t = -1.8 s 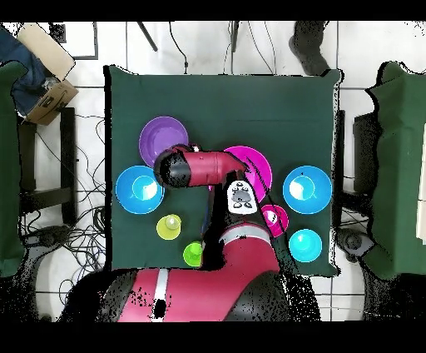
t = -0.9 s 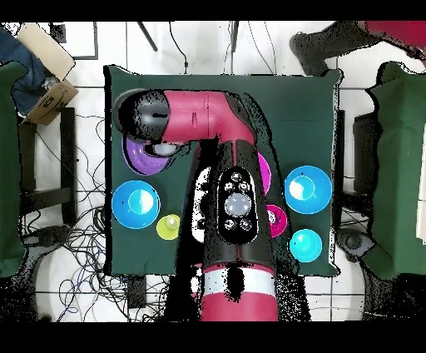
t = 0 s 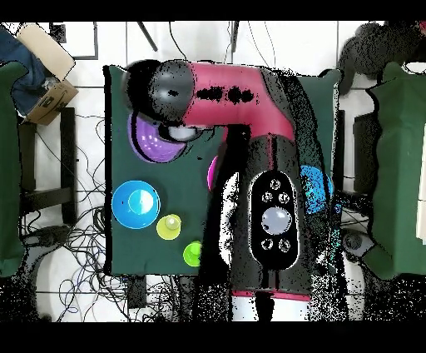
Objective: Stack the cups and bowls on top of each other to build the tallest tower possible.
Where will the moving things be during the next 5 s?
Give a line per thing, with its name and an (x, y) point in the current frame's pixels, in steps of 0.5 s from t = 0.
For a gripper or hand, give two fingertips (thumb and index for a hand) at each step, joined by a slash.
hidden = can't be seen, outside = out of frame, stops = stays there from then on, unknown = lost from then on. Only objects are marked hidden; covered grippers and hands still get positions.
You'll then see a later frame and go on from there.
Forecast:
purple bowl: (160, 129) (208, 124) (223, 124) (217, 130) (210, 137) (212, 140) (220, 138) (221, 140) (218, 143) (218, 142) (224, 141)
gripper: (196, 119)/(196, 119) (244, 122)/(244, 122) (257, 123)/(257, 123) (243, 130)/(243, 130) (234, 136)/(234, 136) (241, 138)/(241, 138) (249, 136)/(249, 136) (250, 136)/(250, 136) (244, 138)/(244, 138) (246, 138)/(246, 138) (254, 137)/(254, 137)

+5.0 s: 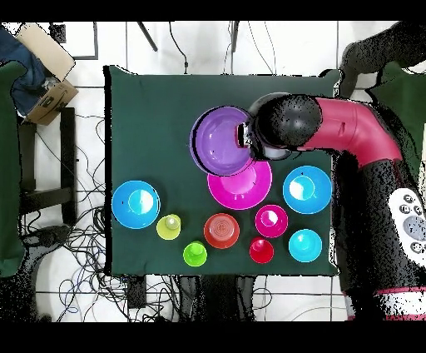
purple bowl: (224, 141) (232, 140) (234, 143) (233, 149) (231, 153) (231, 154) (234, 153) (238, 151) (236, 157) (231, 164) (229, 163)
human hand: outside outside outside outside outside outside (388, 107)/(392, 117) (394, 80)/(399, 91) (393, 80)/(399, 89) outside outside
gripper: (253, 137)/(253, 137) (259, 135)/(259, 135) (262, 137)/(262, 137) (259, 143)/(259, 143) (256, 148)/(256, 148) (257, 149)/(257, 149) (260, 147)/(260, 147) (264, 145)/(264, 145) (259, 150)/(259, 150) (253, 155)/(253, 155) (251, 154)/(251, 154)

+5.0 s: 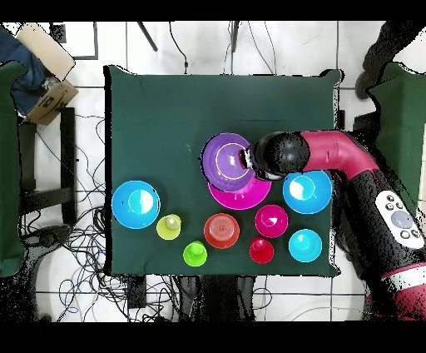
purple bowl: (229, 163) (232, 161) (235, 161) (237, 161) (238, 170) (236, 174) (234, 175) (229, 175) stops
human hand: outside outside outside (382, 23)/(391, 25) (389, 45)/(398, 51) outside outside outside outside outside outside
gripper: (251, 154)/(251, 154) (254, 153)/(254, 153) (259, 153)/(259, 153) (260, 154)/(260, 154) (260, 162)/(260, 162) (257, 166)/(257, 166) (255, 165)/(255, 165) (249, 164)/(249, 164) stops

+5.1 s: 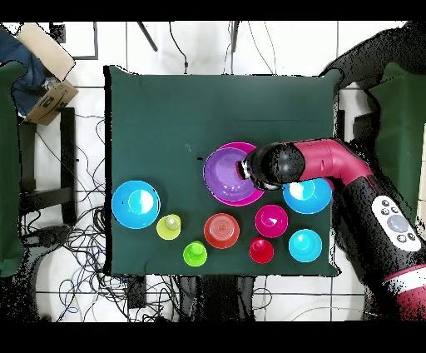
gripper: (246, 165)/(251, 163) (242, 164)/(254, 160) (241, 163)/(253, 159) (241, 162)/(254, 157) (242, 157)/(257, 153) (237, 142)/(253, 137) (270, 140)/(285, 136) (290, 146)/(305, 143) (277, 147)/(291, 143) (268, 148)/(281, 144) (264, 152)/(277, 148)

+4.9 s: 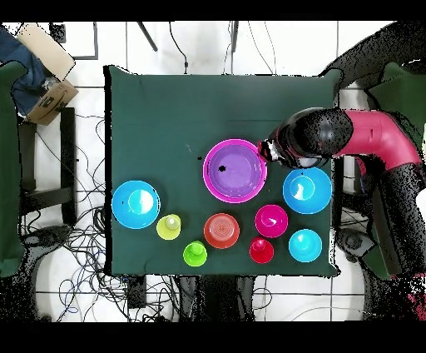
gripper: (264, 151)/(277, 147) (269, 153)/(282, 149) (275, 154)/(288, 150) (271, 154)/(283, 150) (262, 152)/(274, 147) (268, 163)/(280, 159) (292, 177)/(306, 174) (317, 172)/(333, 168) (324, 157)/(340, 152) (313, 150)/(328, 145) (299, 152)/(313, 146)

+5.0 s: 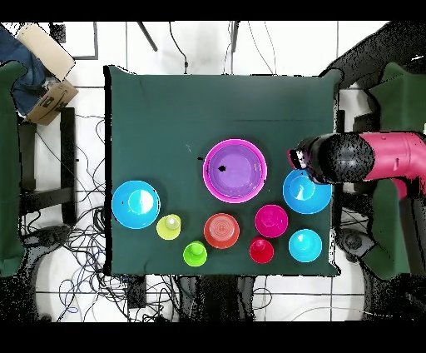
gripper: (299, 152)/(313, 147) (301, 156)/(315, 151) (305, 160)/(319, 156) (305, 160)/(319, 156) (303, 159)/(316, 155) (296, 159)/(309, 155) (296, 164)/(308, 160) (299, 168)/(311, 163) (302, 167)/(313, 161) (304, 166)/(315, 160) (305, 165)/(317, 159)

